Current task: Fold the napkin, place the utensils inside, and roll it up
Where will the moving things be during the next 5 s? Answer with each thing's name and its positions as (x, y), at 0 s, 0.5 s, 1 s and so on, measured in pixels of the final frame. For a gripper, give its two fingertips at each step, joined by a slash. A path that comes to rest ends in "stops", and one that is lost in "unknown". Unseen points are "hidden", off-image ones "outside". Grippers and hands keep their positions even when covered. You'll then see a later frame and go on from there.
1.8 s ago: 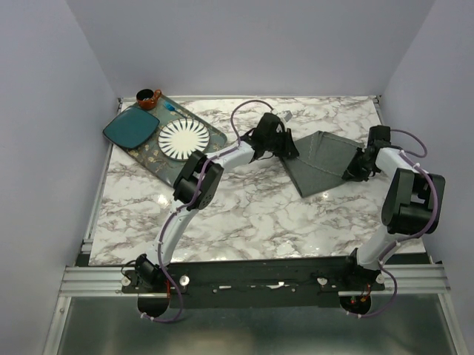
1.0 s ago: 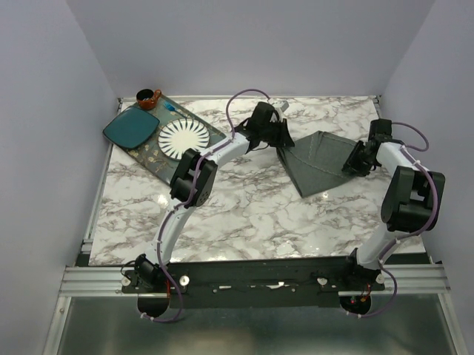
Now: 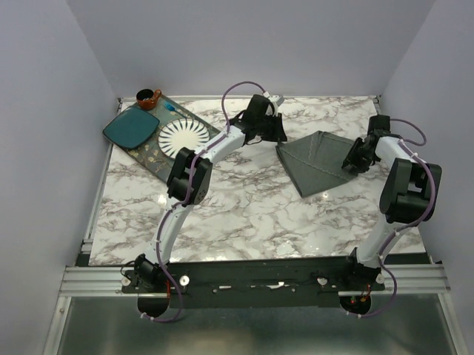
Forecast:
dark grey cloth napkin: (320, 161) (320, 161) (320, 161) (320, 161) (320, 161) (320, 161) (320, 161) (312, 164) (298, 176) (289, 183) (289, 183)
robot's left gripper: (284, 139)/(285, 139) (273, 128)/(279, 128) (236, 135)/(242, 132) (221, 158)/(226, 156) (215, 159)/(221, 156) (212, 157)/(217, 154) (211, 157)/(217, 154) (200, 168)/(206, 164) (208, 182)/(217, 176) (232, 186)/(241, 179) (248, 188)/(257, 179)
robot's right gripper: (344, 167)/(351, 171) (344, 162)/(359, 169) (294, 172)/(313, 167) (285, 181)/(297, 173) (288, 182)/(297, 174) (291, 180)/(298, 175) (293, 177)/(293, 177) (281, 179)/(281, 179) (264, 189)/(264, 189) stops

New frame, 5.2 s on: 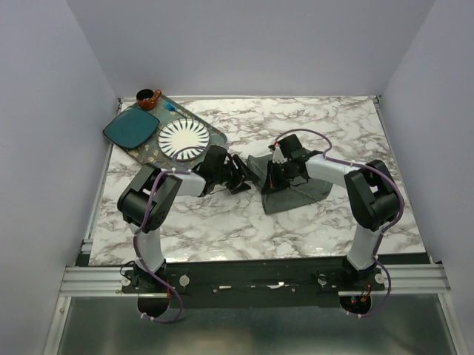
robot's left gripper: (251, 186)/(259, 178) (255, 179)/(260, 174) (257, 180)/(257, 180) (254, 182)/(254, 182) (253, 184)/(253, 184) (252, 183)/(252, 183) (247, 176)/(253, 172) (244, 174)/(252, 169) (243, 178)/(255, 170) (248, 171)/(248, 171) (250, 170)/(250, 170)
robot's right gripper: (263, 192)/(263, 192) (263, 191)/(263, 191) (261, 193)/(264, 193) (249, 200)/(265, 194) (254, 198)/(267, 193) (262, 194)/(262, 194) stops

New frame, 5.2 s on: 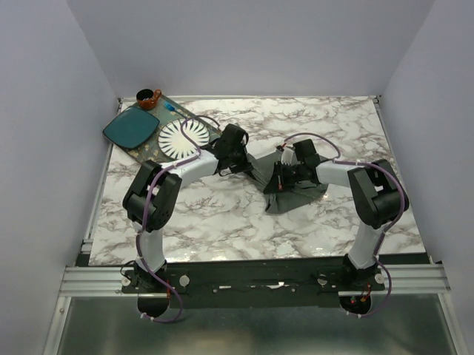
robot's left gripper: (251, 168)/(251, 168) (249, 171)/(250, 170) (234, 168)/(250, 162) (242, 182)/(255, 173) (253, 179)/(254, 178) (253, 182)/(253, 182) (254, 182)/(254, 182) (253, 182)/(253, 182) (249, 183)/(252, 180) (247, 166)/(253, 163) (255, 183)/(259, 181)
robot's right gripper: (265, 192)/(265, 192) (264, 193)/(264, 193) (264, 193)/(264, 193) (264, 193)/(264, 193) (264, 194)/(264, 193) (254, 199)/(266, 194) (251, 192)/(264, 186) (252, 195)/(262, 190) (259, 191)/(259, 191) (264, 191)/(264, 191) (266, 192)/(266, 192)

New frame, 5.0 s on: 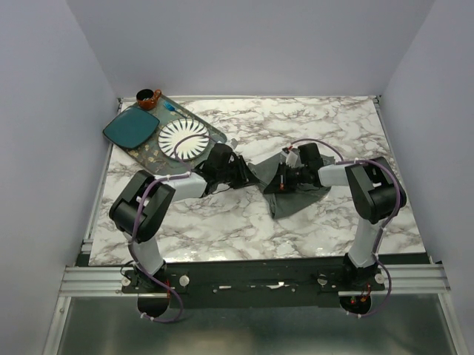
dark grey cloth napkin: (290, 183) (291, 183) (293, 182) (294, 181) (289, 186) (280, 192) (278, 194) stops
robot's left gripper: (255, 182)/(258, 181) (255, 184)/(263, 179) (262, 184)/(270, 179) (267, 183)/(273, 178) (256, 181)/(265, 175) (236, 195)/(247, 187) (237, 194)/(248, 186) (242, 186)/(246, 183) (245, 187)/(245, 187) stops
robot's right gripper: (266, 192)/(266, 192) (267, 192)/(267, 192) (268, 191)/(268, 191) (270, 190)/(271, 190) (271, 191)/(271, 191) (251, 197)/(251, 197) (249, 200)/(249, 200) (251, 201)/(251, 201) (246, 203)/(252, 201) (243, 212)/(260, 204) (250, 212)/(263, 206)

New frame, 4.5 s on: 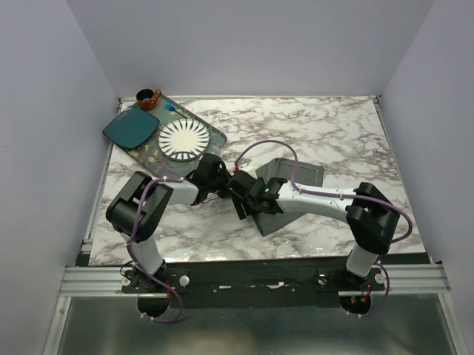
robot's left gripper: (245, 190)/(245, 190) (243, 189)/(243, 189) (239, 190)/(239, 190) (240, 182)/(240, 182) (235, 180)/(242, 178) (234, 189)/(234, 189) (240, 192)/(240, 192) (248, 194)/(248, 194) (251, 193)/(251, 193) stops
robot's right gripper: (242, 212)/(260, 204) (249, 213)/(263, 206) (254, 210)/(254, 210) (246, 209)/(246, 209) (249, 213)/(249, 213) (249, 213)/(249, 213) (250, 213)/(250, 213) (251, 213)/(251, 213) (256, 207)/(265, 207) (253, 225)/(274, 215) (255, 227)/(276, 217)

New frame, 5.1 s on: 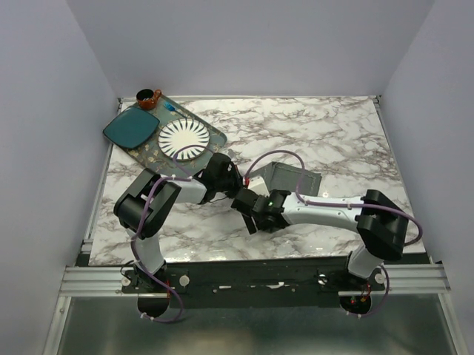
dark grey cloth napkin: (281, 195) (281, 195) (281, 194) (281, 193) (282, 193) (282, 192) (282, 192) (279, 190) (270, 190) stops
robot's left gripper: (252, 191)/(252, 191) (252, 191)/(252, 191) (252, 190)/(252, 190) (253, 190)/(253, 190) (252, 190)/(252, 190) (252, 190)/(252, 190) (251, 189)/(251, 189) (246, 186)/(251, 183) (229, 183)/(243, 178) (237, 193)/(240, 191) (247, 181)/(247, 181)
robot's right gripper: (256, 224)/(277, 216) (275, 220)/(280, 218) (273, 221)/(278, 220) (258, 200)/(262, 198) (251, 203)/(256, 201) (250, 209)/(260, 203) (252, 206)/(259, 203) (252, 201)/(252, 201) (245, 202)/(245, 202) stops

